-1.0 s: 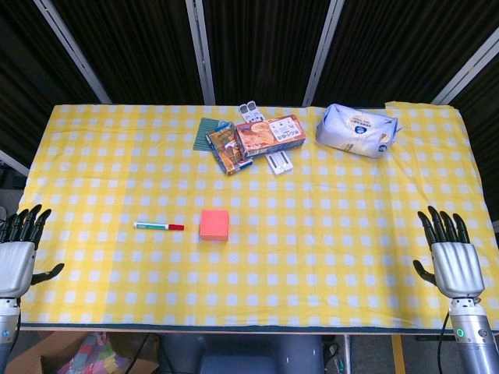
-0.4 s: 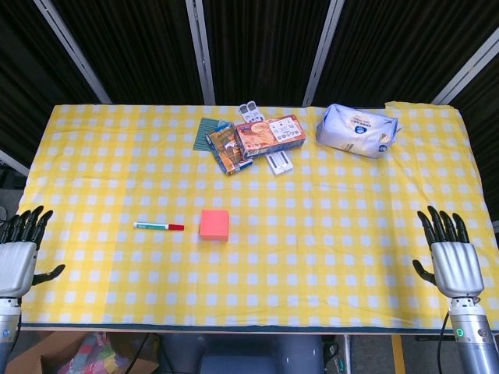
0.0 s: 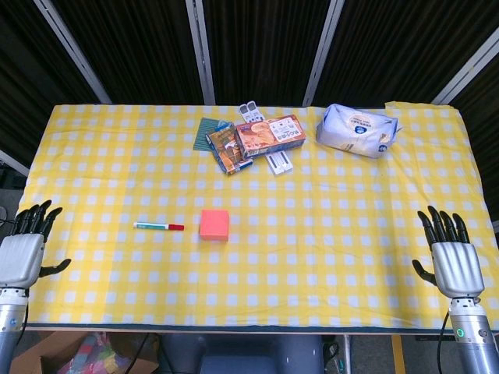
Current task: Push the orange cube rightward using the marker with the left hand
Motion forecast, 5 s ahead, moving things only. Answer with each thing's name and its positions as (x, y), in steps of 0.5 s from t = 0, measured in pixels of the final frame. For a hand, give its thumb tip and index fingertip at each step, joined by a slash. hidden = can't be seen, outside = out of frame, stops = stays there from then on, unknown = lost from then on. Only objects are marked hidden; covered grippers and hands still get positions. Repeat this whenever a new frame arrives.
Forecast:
orange cube: (214, 225) (214, 225) (214, 225) (214, 225) (214, 225) (215, 225) (228, 227) (249, 230) (255, 231) (270, 234) (288, 238)
marker with red cap: (158, 226) (158, 226) (158, 226) (158, 226) (160, 226) (170, 225) (190, 225) (211, 227) (217, 228) (231, 230) (250, 236)
left hand: (70, 260)/(62, 208) (109, 235)/(108, 213) (138, 227)/(137, 213) (145, 228)/(146, 218) (150, 229)/(152, 221) (161, 229)/(162, 221) (181, 229)/(183, 221) (201, 229)/(203, 222) (207, 230)/(208, 222) (222, 232)/(223, 225) (239, 237)/(242, 229)

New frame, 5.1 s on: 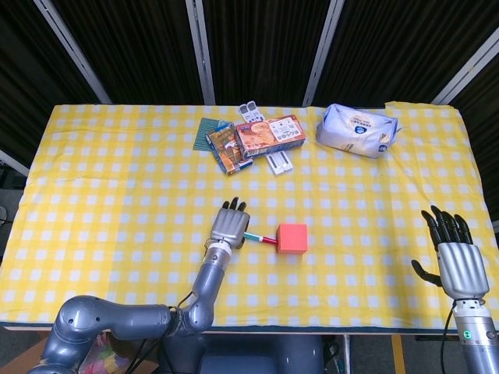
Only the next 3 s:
orange cube: (292, 238) (292, 238) (303, 240) (310, 242) stops
marker with red cap: (253, 237) (247, 231) (265, 237) (259, 233) (205, 216) (161, 213) (154, 217)
left hand: (242, 238)/(246, 230) (236, 233)/(239, 225) (253, 239)/(257, 230) (248, 235)/(251, 226) (194, 219)/(195, 211) (149, 218)/(149, 207) (137, 226)/(136, 196)

